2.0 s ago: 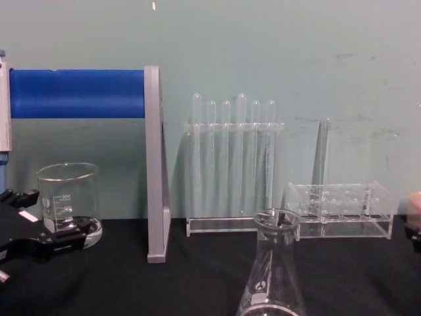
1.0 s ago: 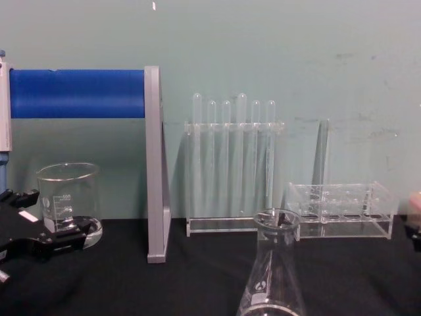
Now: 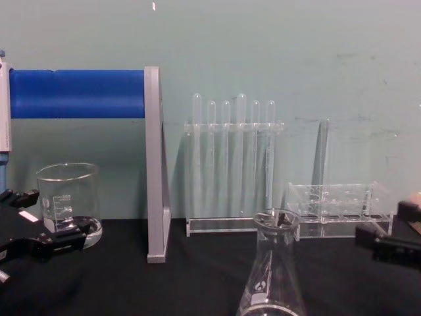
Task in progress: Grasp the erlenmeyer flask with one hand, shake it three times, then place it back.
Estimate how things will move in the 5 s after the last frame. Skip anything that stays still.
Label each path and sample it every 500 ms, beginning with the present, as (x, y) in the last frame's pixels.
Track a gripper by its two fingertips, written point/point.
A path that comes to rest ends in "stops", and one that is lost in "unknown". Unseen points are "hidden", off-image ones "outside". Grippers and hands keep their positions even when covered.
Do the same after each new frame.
glass erlenmeyer flask: (272, 290) (272, 290) (272, 290) (272, 290) (272, 290) (272, 290) (273, 290) (275, 278) (280, 249) (285, 219) (284, 218)
robot's right gripper: (359, 230)/(401, 206) (322, 264)/(354, 232) (276, 265)/(307, 228) (254, 255)/(288, 222) (243, 249)/(279, 219) (239, 247)/(276, 218) (241, 245)/(273, 220) (249, 238)/(266, 225) (256, 223)/(273, 210) (264, 160)/(283, 149) (264, 153)/(283, 144)

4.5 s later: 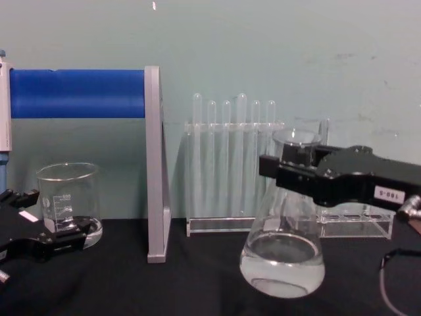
glass erlenmeyer flask: (285, 219) (284, 218) (284, 217) (262, 233) (221, 254) (228, 249) (296, 216) (336, 201) (323, 203) (284, 217) (234, 243)
robot's right gripper: (264, 160)/(283, 149) (264, 153)/(283, 144) (262, 157)/(281, 147) (236, 172)/(257, 160) (180, 199)/(204, 183) (186, 196)/(209, 180) (269, 161)/(291, 151) (341, 144)/(363, 136) (346, 144)/(368, 137) (260, 155)/(282, 146) (194, 189)/(218, 174)

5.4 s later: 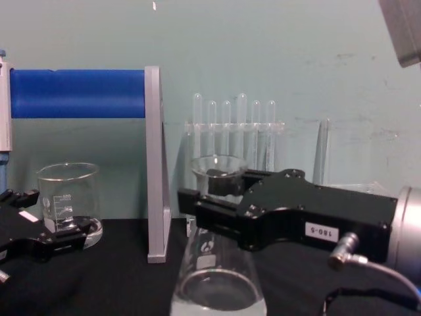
glass erlenmeyer flask: (218, 253) (278, 216) (345, 190) (353, 193) (318, 207) (255, 234) (240, 242) (303, 205) (360, 188) (376, 188) (331, 194)
robot's right gripper: (184, 193)/(208, 177) (253, 158)/(275, 147) (329, 136)/(351, 129) (359, 133)/(381, 127) (297, 151)/(318, 142) (227, 173)/(249, 160) (212, 177)/(234, 164) (283, 146)/(304, 138) (344, 133)/(366, 128) (362, 134)/(384, 129) (316, 137)/(338, 131)

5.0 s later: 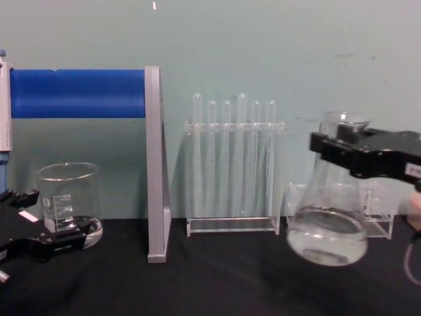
glass erlenmeyer flask: (331, 194) (295, 205) (294, 206) (293, 222) (289, 247) (285, 264) (282, 275) (281, 282) (281, 290) stops
robot's right gripper: (316, 137)/(338, 131) (274, 146)/(296, 138) (274, 146)/(296, 138) (274, 160)/(295, 151) (267, 190)/(288, 180) (264, 211)/(285, 201) (260, 221)/(281, 210) (259, 233)/(279, 222) (257, 239)/(278, 227) (254, 239)/(280, 225) (245, 246)/(291, 220)

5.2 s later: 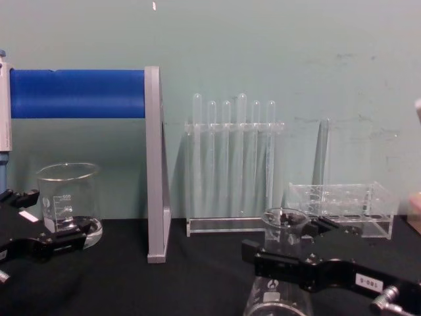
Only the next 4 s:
robot's right gripper: (245, 246)/(291, 220) (257, 258)/(301, 230) (311, 268)/(351, 237) (356, 227)/(404, 207) (358, 223)/(410, 198) stops

